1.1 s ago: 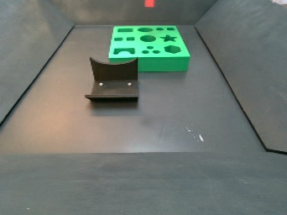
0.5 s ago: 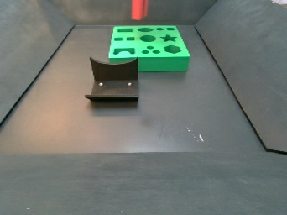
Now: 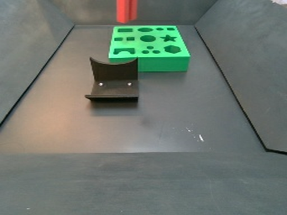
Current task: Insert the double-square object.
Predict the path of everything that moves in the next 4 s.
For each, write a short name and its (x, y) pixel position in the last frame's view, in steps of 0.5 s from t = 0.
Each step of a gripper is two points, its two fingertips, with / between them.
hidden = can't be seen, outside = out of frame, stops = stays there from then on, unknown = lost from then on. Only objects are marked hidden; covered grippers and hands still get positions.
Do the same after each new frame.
red two-pronged double-square piece: (127, 2) (123, 2) (122, 4) (119, 8) (119, 12) (122, 16) (126, 21) (130, 26) (131, 29)
green board with shaped holes: (148, 48) (148, 48) (148, 48) (148, 48) (148, 48) (150, 48) (153, 48) (156, 48) (157, 48)
robot gripper: outside outside outside outside (126, 1)/(126, 0) (129, 4)/(128, 3) (132, 10)/(132, 7) (136, 15)/(135, 12) (137, 19)/(136, 15)

